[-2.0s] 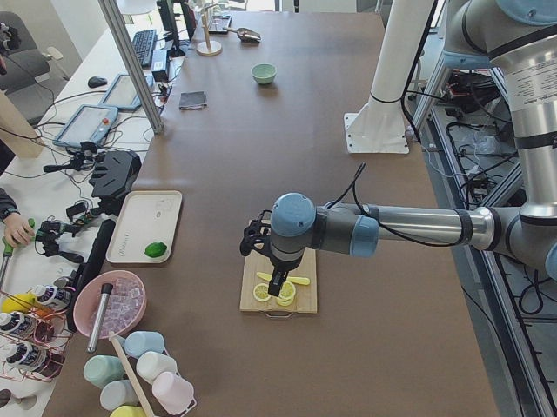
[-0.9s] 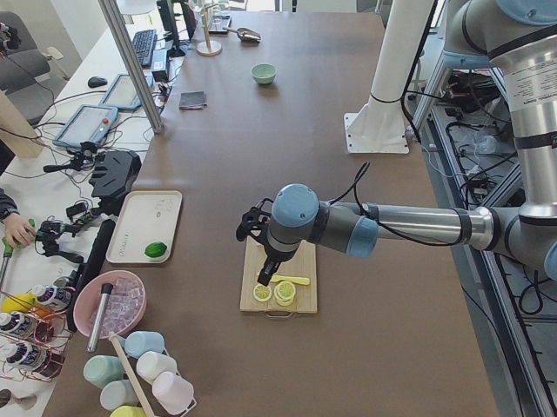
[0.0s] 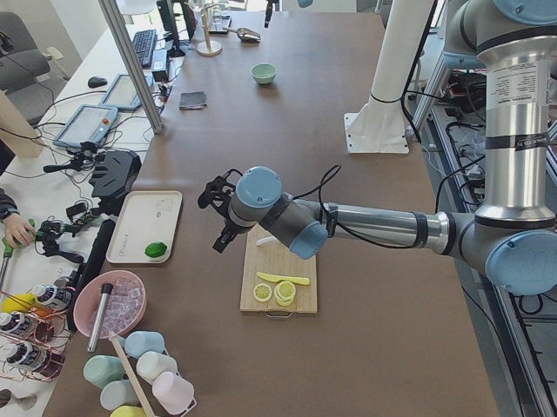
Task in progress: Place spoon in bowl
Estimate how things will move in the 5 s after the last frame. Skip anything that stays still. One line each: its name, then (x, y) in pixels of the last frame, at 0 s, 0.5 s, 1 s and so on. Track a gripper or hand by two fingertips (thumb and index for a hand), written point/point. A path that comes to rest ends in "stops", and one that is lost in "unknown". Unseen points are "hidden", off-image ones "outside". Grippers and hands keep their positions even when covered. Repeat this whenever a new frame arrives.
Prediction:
green bowl: (264, 74) (264, 74) (264, 74) (261, 75) (257, 77) (260, 89) (267, 107) (273, 122) stops
robot's left gripper: (221, 245)/(240, 221) (224, 244)/(243, 220) (227, 245)/(245, 222) (229, 248)/(248, 224) (229, 248)/(248, 225) (230, 247)/(249, 224) (231, 247)/(249, 224) (231, 246)/(250, 223) (235, 242)/(252, 218) (247, 242)/(255, 216) (257, 241)/(258, 217)
robot's right gripper: (268, 29)/(268, 23) (263, 61)/(266, 54) (263, 74)/(267, 69) (264, 74)/(266, 71) (263, 74)/(263, 74) (258, 87)/(258, 87) (269, 109)/(270, 109) (279, 119)/(279, 119) (271, 114)/(276, 109) (263, 85)/(269, 76) (265, 44)/(266, 35)

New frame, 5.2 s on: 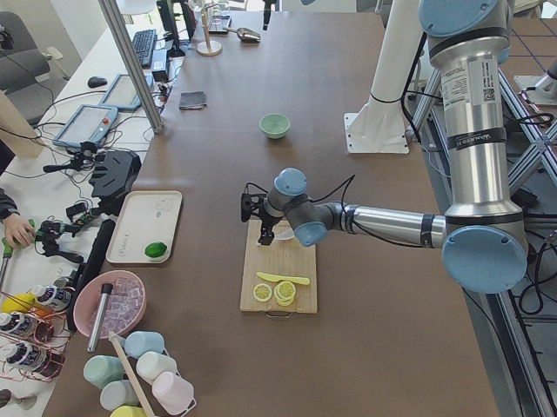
white spoon: (278, 237) (278, 237) (278, 237) (278, 237) (274, 204) (271, 171) (268, 146) (269, 139) (270, 132) hidden hidden
robot's left gripper: (260, 242)/(260, 219) (263, 247)/(263, 227) (267, 249)/(266, 233) (269, 244)/(268, 236) (266, 232)/(266, 228) (257, 188)/(257, 184) (267, 142)/(266, 138) (270, 129)/(269, 125) (273, 131)/(269, 118) (278, 141)/(276, 121) (268, 169)/(271, 149)
robot's right gripper: (266, 32)/(267, 23) (270, 13)/(269, 6) (272, 10)/(270, 3) (272, 9)/(270, 2) (273, 9)/(271, 2) (278, 12)/(276, 5) (278, 14)/(276, 7) (279, 14)/(277, 7) stops

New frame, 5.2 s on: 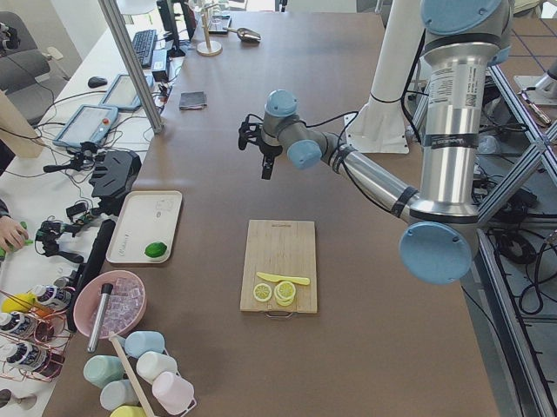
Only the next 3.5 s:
green-handled reacher tool: (4, 249) (4, 249) (4, 249) (4, 249) (4, 249) (4, 245) (4, 238) (6, 223)
human hand: (28, 235)/(24, 244) (28, 235)/(24, 244) (28, 235)/(24, 244) (28, 235)/(24, 244) (27, 234)/(23, 244) (23, 229)/(20, 241) (18, 224)/(13, 235) (10, 219)/(3, 227)
robot's left gripper: (264, 180)/(267, 158) (252, 225)/(257, 198) (258, 279)/(269, 251) (268, 295)/(277, 265) (276, 296)/(284, 266) stops

